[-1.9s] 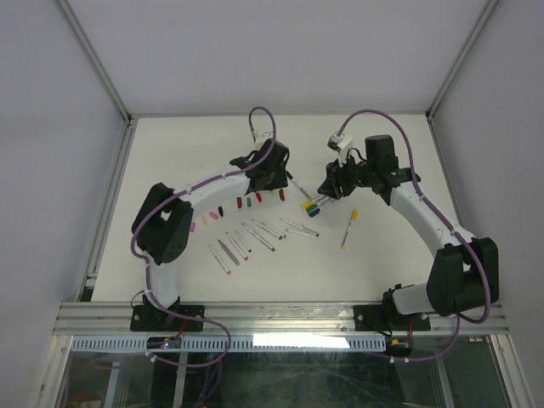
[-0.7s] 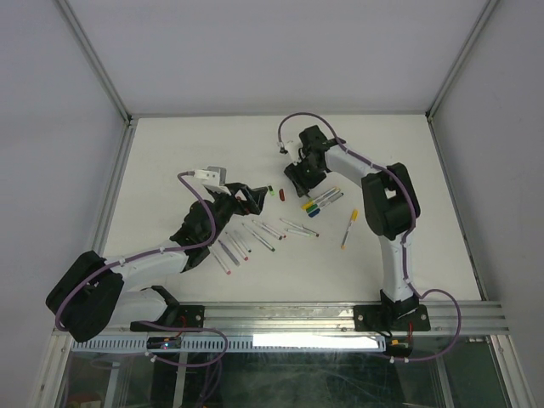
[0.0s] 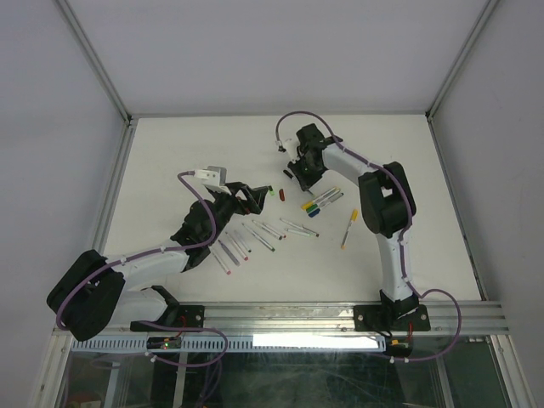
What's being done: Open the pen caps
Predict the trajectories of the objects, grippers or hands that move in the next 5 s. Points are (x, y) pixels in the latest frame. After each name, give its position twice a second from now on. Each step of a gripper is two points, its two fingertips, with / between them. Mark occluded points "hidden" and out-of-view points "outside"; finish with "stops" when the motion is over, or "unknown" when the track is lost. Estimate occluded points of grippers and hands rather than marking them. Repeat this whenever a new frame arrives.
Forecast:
white marker body with black tip: (299, 184) (299, 184) (297, 182) (292, 183) (286, 188) (285, 189) (289, 196) (287, 187) (282, 172) (300, 198) (309, 212)
black marker cap: (288, 173) (288, 173) (285, 171) (279, 171) (273, 175) (273, 175) (278, 180) (273, 167) (266, 147) hidden hidden
robot's left gripper: (241, 182)/(266, 186) (242, 183)/(267, 186) (254, 176)/(269, 172) (265, 173)/(274, 164) (272, 170)/(276, 164) (276, 168)/(277, 168) (281, 174)/(282, 174) (283, 171)/(283, 171) (269, 140)/(270, 139) (220, 104)/(221, 104) (252, 163)/(253, 163)
robot's right gripper: (304, 189)/(306, 188) (305, 187)/(305, 187) (304, 190)/(304, 190) (295, 185)/(295, 185) (287, 191)/(287, 191) (288, 191)/(288, 191) (284, 193)/(290, 188) (283, 195)/(284, 195) (278, 174)/(279, 174) (298, 201)/(298, 201) (307, 212)/(307, 212)

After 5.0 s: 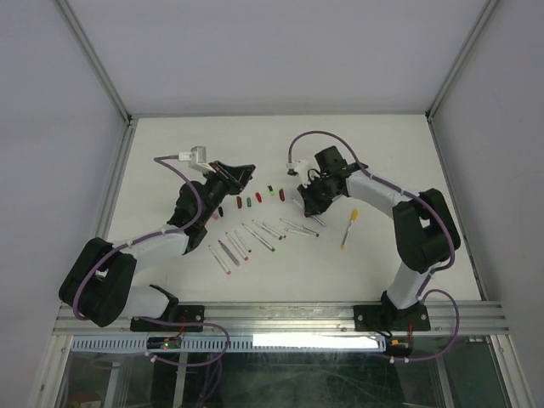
white marker body with black tip: (309, 212) (310, 217) (311, 221) (311, 225) stops
robot's left gripper: (252, 165)/(253, 165) (252, 173)/(254, 173) (260, 181)/(261, 181) (269, 183)/(270, 183) (289, 182)/(291, 181) (297, 188)/(299, 188) (293, 192)/(297, 191) (291, 192)/(296, 190) (289, 182)/(296, 181) (257, 183)/(284, 188) (258, 178)/(283, 185)
robot's right gripper: (307, 214)/(307, 213) (309, 223)/(310, 222) (308, 223)/(311, 221) (308, 215)/(311, 211) (315, 199)/(318, 195) (316, 197)/(320, 193) (317, 197)/(321, 193) (318, 196)/(322, 192) (320, 196)/(324, 191) (337, 214)/(346, 206) (344, 228)/(354, 222)

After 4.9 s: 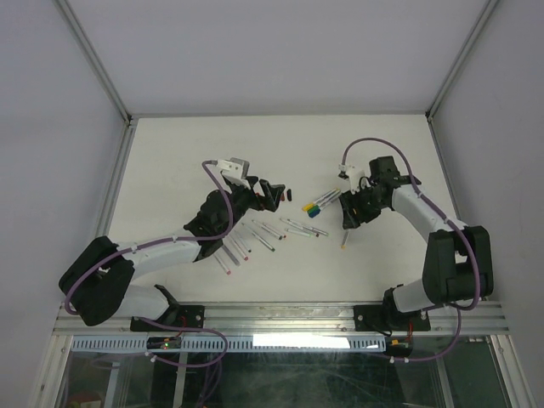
white marker body with orange end: (348, 231) (348, 231) (352, 231) (357, 230) (358, 227) (356, 220) (338, 211) (329, 210) stops
orange marker cap: hidden hidden hidden (346, 214) (347, 211) (345, 203) (327, 194) (315, 190) (315, 190) (317, 191) (319, 192)
robot's left gripper: (258, 178)/(284, 185) (256, 180)/(282, 188) (256, 179)/(282, 187) (256, 179)/(282, 187) (258, 178)/(284, 186) (285, 189)/(303, 193) (303, 197)/(314, 194) (315, 194)/(323, 191) (322, 194)/(324, 194) (325, 196)/(326, 196) (329, 197)/(329, 197)
robot's right gripper: (344, 227)/(355, 220) (344, 234)/(352, 230) (351, 232)/(354, 230) (354, 232)/(359, 229) (359, 229)/(359, 229) (358, 221)/(358, 221) (338, 211)/(338, 211) (329, 211)/(329, 211) (328, 211)/(328, 211) (325, 213)/(329, 209) (323, 212)/(327, 209)

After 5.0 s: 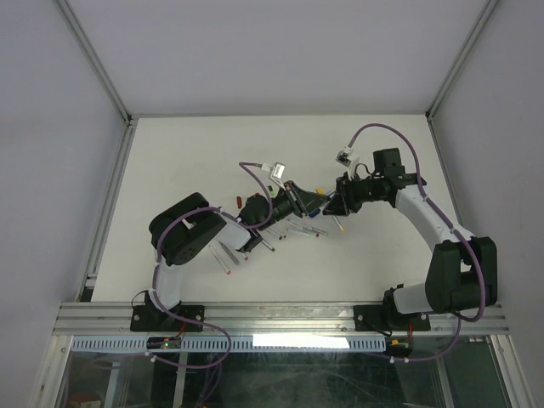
white marker body with orange end: (331, 212) (329, 212) (329, 213) (329, 213) (329, 214) (336, 218) (337, 224) (338, 230) stops
orange marker cap: (320, 192) (318, 192) (318, 192) (315, 186) (290, 154) (262, 145) (271, 163) (280, 182) hidden hidden (300, 192)
robot's left gripper: (329, 197)/(329, 197) (325, 196)/(326, 196) (322, 194)/(323, 194) (322, 192)/(323, 192) (282, 138)/(283, 138) (263, 144)/(264, 144) (271, 172)/(272, 171) (281, 183)/(281, 182) (294, 182)/(295, 182) (301, 187)/(302, 186) (297, 192)/(301, 191)
robot's right gripper: (323, 212)/(326, 209) (323, 211)/(323, 211) (323, 212)/(323, 211) (323, 211)/(323, 211) (320, 216)/(320, 216) (332, 215)/(333, 215) (333, 226)/(334, 226) (333, 231)/(336, 227) (333, 227)/(339, 220) (338, 217)/(345, 210) (339, 216)/(346, 209)

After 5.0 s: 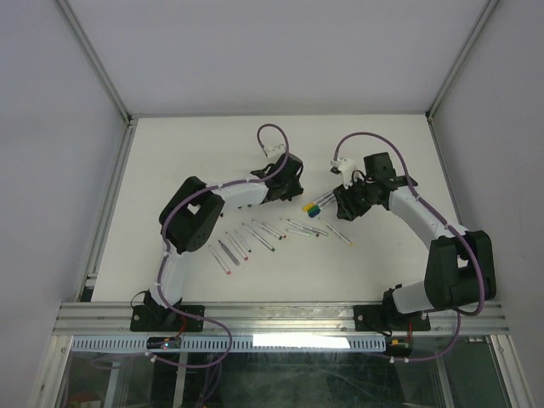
white marker body with blue end: (329, 202) (329, 202) (329, 202) (329, 202) (331, 204) (332, 205) (332, 205) (334, 205) (335, 202) (327, 192) (318, 189)
blue marker cap: (314, 212) (314, 212) (314, 212) (314, 212) (317, 214) (319, 215) (318, 214) (318, 212) (318, 205) (310, 187) (301, 177)
robot's left gripper: (297, 192)/(301, 191) (298, 189)/(303, 188) (274, 178)/(296, 181) (265, 181)/(289, 194) (262, 183)/(286, 197) (262, 182)/(286, 196) (262, 182)/(286, 196) (262, 182)/(286, 196) (267, 181)/(290, 194) (277, 183)/(292, 185) (292, 176)/(301, 174)
robot's right gripper: (339, 216)/(346, 209) (337, 214)/(345, 207) (333, 204)/(337, 189) (334, 214)/(329, 201) (328, 211)/(325, 205) (329, 210)/(327, 206) (331, 210)/(329, 207) (331, 208)/(330, 207) (335, 207)/(334, 206) (327, 192)/(327, 191) (309, 186)/(309, 185)

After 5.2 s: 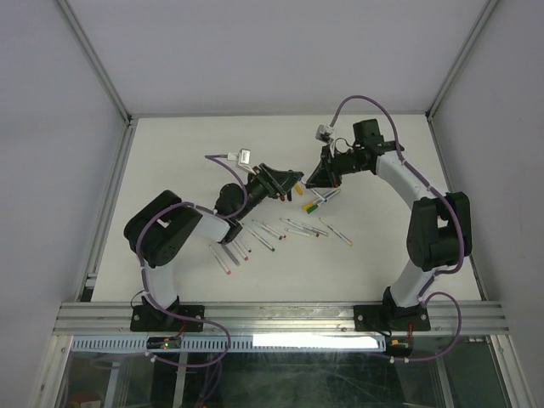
white marker body with blue end: (313, 190) (311, 193) (311, 192) (311, 190) (310, 191) (309, 195) (308, 199) (305, 196) (322, 195) (333, 202) (339, 213)
robot's left gripper: (296, 174)/(302, 173) (301, 175)/(302, 174) (300, 176)/(301, 175) (299, 174)/(301, 173) (295, 183)/(299, 184) (297, 186)/(301, 187) (300, 179)/(301, 179) (282, 148)/(282, 148) (234, 123)/(235, 124) (259, 169)/(261, 170) (263, 185)/(265, 186)
robot's right gripper: (306, 185)/(306, 184) (303, 188)/(304, 187) (301, 201)/(306, 190) (301, 195)/(302, 194) (301, 196)/(301, 195) (299, 200)/(299, 199) (297, 204)/(297, 204) (296, 200)/(296, 200) (314, 200)/(314, 199) (344, 217)/(345, 216) (346, 227)/(348, 225)

